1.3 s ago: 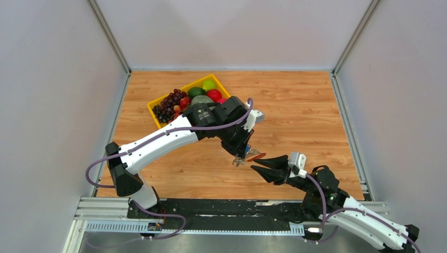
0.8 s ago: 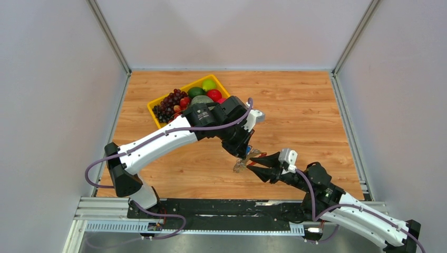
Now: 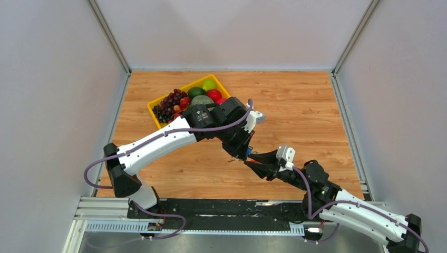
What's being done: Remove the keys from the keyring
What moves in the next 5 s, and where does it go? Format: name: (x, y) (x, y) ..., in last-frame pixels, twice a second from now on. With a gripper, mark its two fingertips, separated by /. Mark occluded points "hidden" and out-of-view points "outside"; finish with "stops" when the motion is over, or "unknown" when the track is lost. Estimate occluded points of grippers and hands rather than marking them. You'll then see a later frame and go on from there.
red-handled keyring with keys: (247, 159) (243, 164) (247, 170) (249, 158) (250, 157) (251, 160) (253, 153) (247, 160) (243, 165) (242, 168) (250, 162)
key with blue tag: (249, 151) (249, 151) (249, 152) (251, 151) (253, 150) (254, 147) (256, 143) (251, 148) (246, 152) stops
robot's left gripper: (246, 160)/(246, 160) (246, 160)/(246, 160) (246, 161)/(246, 161) (246, 160)/(246, 160) (249, 159)/(249, 159) (251, 154)/(251, 154) (253, 151)/(253, 151) (244, 158)/(244, 158) (240, 160)/(240, 160) stops
robot's right gripper: (245, 160)/(247, 155) (250, 155)/(253, 150) (249, 158)/(254, 149) (252, 159)/(257, 152) (250, 161)/(254, 153) (250, 154)/(253, 149) (253, 152)/(256, 147) (251, 154)/(256, 147) (247, 161)/(252, 151) (244, 159)/(248, 152) (248, 154)/(248, 154)

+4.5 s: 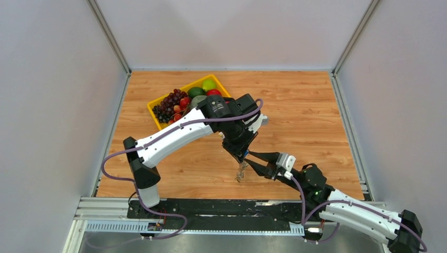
red-handled keyring with keys: (242, 168) (251, 162) (250, 163) (250, 164) (261, 160) (265, 156) (266, 157) (261, 159) (256, 149) (252, 139) (251, 135)
key with blue tag: (246, 154) (246, 154) (245, 155) (241, 154) (232, 146) (228, 139) (229, 137) stops
robot's left gripper: (241, 162)/(241, 162) (242, 161)/(242, 161) (240, 164)/(240, 164) (243, 170)/(243, 170) (232, 157)/(232, 157) (224, 140)/(224, 140) (221, 134)/(229, 135) (214, 130)/(225, 133) (205, 140)/(215, 145) (200, 139)/(210, 145) (185, 137)/(200, 138)
robot's right gripper: (245, 158)/(248, 151) (249, 154)/(249, 154) (252, 158)/(252, 158) (250, 160)/(250, 160) (264, 148)/(264, 148) (269, 146)/(269, 146) (270, 147)/(270, 147) (264, 148)/(264, 148) (264, 125)/(264, 125) (247, 114)/(251, 112) (251, 105)/(271, 100)

